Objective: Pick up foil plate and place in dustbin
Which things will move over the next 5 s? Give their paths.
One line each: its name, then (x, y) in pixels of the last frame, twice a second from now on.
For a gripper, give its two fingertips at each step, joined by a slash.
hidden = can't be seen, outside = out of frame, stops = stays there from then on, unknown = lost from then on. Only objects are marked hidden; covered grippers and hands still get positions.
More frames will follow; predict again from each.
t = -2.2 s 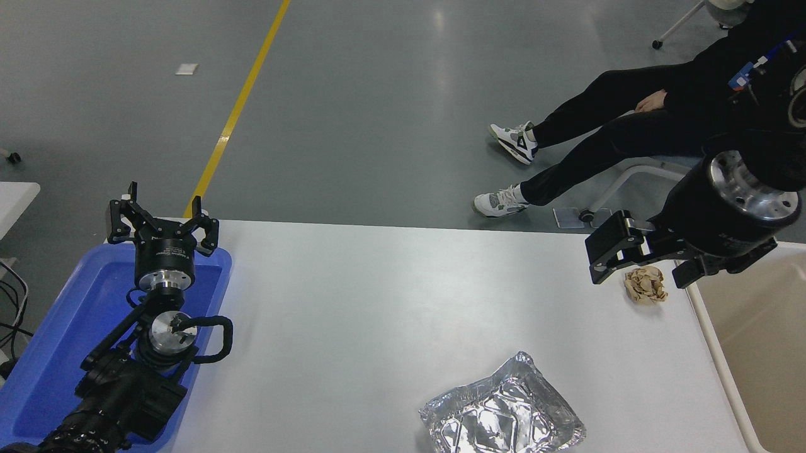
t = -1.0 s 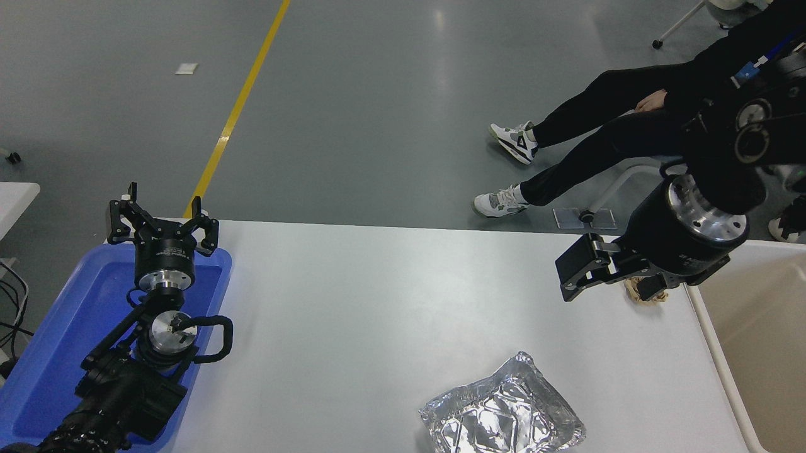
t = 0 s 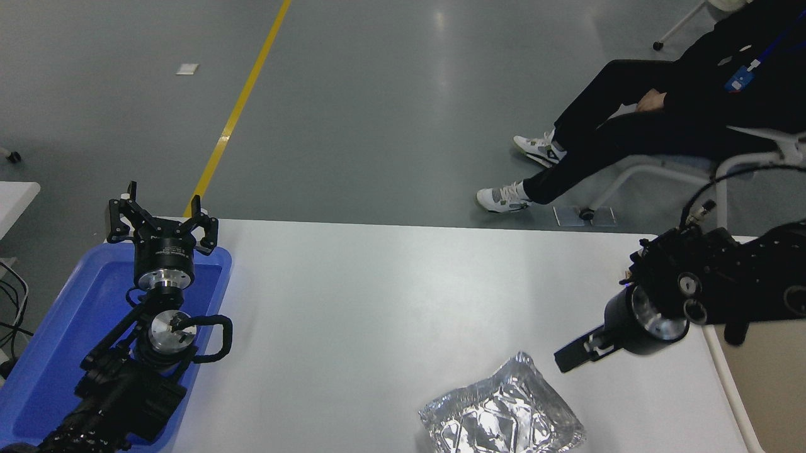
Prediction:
foil tray: (502, 414) (502, 414) (501, 414) (503, 413) (511, 406) (514, 391) (537, 345) (568, 283) (631, 206) (733, 120) (805, 157)
robot's right gripper: (566, 372)/(612, 351) (555, 395)/(600, 378) (539, 390)/(582, 372) (544, 395)/(576, 382) (561, 394)/(561, 394) (567, 382)/(567, 382) (595, 346)/(595, 346) (632, 281)/(632, 281) (681, 230)/(681, 230) outside outside

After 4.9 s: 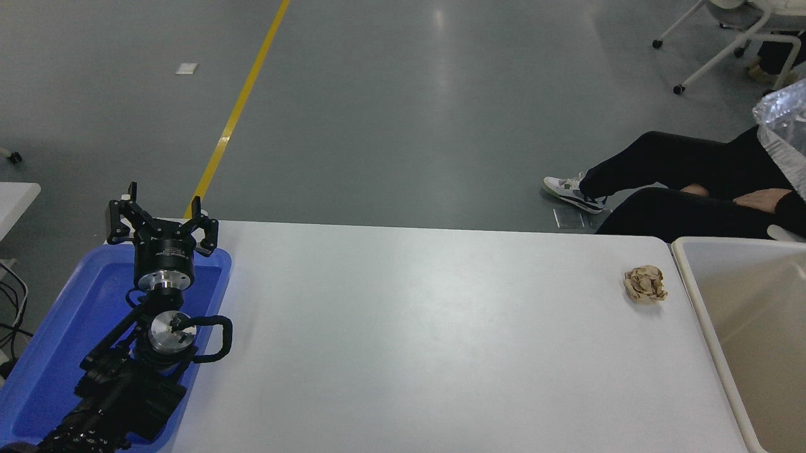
foil tray: (805, 141) (805, 221) (805, 300) (805, 334) (748, 365) hidden hidden hidden hidden hidden hidden
robot's right gripper: outside outside outside outside outside outside outside (755, 240)/(783, 288) (714, 260)/(761, 296) (681, 258)/(741, 272) (650, 264)/(716, 262)

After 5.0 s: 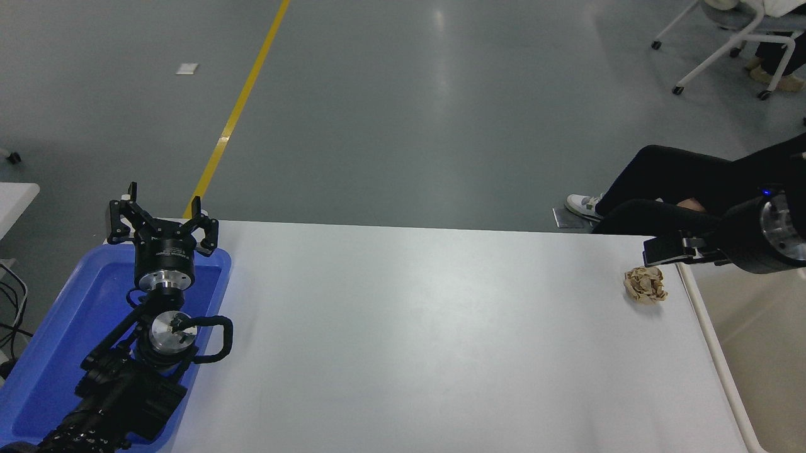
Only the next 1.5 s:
robot's right gripper: (650, 265)/(715, 263) (600, 277)/(668, 276) (564, 275)/(633, 273) (546, 255)/(615, 262)

